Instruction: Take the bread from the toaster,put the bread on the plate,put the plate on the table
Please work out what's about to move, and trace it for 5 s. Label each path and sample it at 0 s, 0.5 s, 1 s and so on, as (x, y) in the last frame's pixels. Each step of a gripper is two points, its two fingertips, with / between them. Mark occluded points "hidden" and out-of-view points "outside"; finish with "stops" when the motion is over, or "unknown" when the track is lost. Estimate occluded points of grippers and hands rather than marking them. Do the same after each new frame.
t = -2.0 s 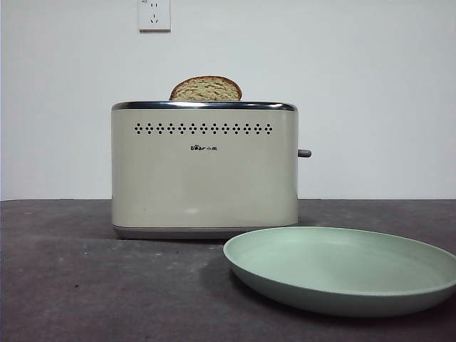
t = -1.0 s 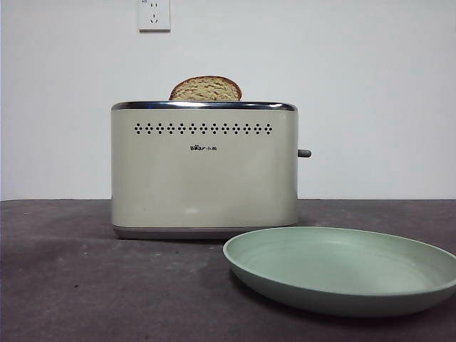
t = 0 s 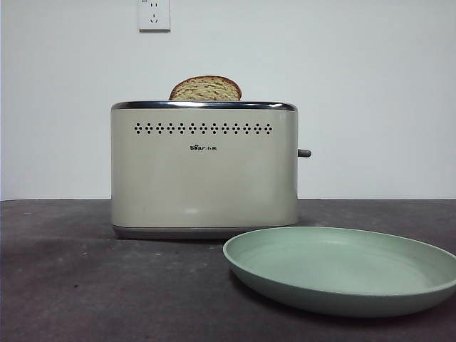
slice of bread: (205, 118) (205, 118) (205, 118) (205, 118) (205, 118) (204, 119) (204, 110) (197, 31) (171, 0) (131, 0) (65, 10)
left gripper: outside (20, 2)/(39, 0) (106, 10)/(129, 1) (159, 51)/(184, 31) (187, 83)/(211, 70) (204, 92)/(207, 94) (202, 86)/(206, 88) outside outside outside outside
right gripper: outside outside outside outside outside outside outside outside (438, 82)/(455, 100) (414, 118)/(455, 137) (389, 181)/(431, 197)

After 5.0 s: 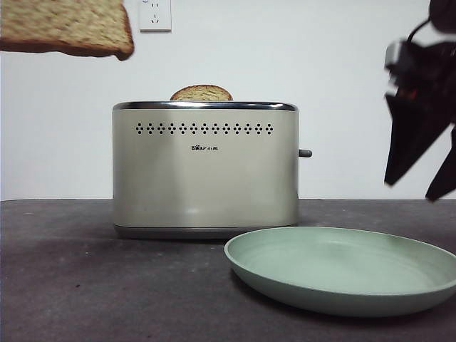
slice of bread: (63, 11) (44, 0) (53, 0) (96, 0) (178, 67) (218, 122) (228, 149) (226, 205) (214, 258) (210, 275) (210, 275)
pale green plate: (344, 269) (344, 269) (340, 268) (285, 212) (238, 167) (225, 158) (225, 159) (223, 210) (213, 263) (210, 281) (210, 281)
left gripper: outside outside outside outside (197, 41)/(204, 33) (201, 85)/(220, 49) (209, 62)/(227, 20) outside outside outside outside
right gripper: (388, 184)/(430, 199) (390, 240)/(417, 247) (397, 251)/(402, 253) (353, 193)/(358, 194) (318, 152)/(323, 154) (308, 142)/(313, 145) (308, 143)/(313, 145) (303, 181)/(308, 184) (293, 228)/(307, 233) (297, 197)/(328, 208) (310, 138)/(340, 152)

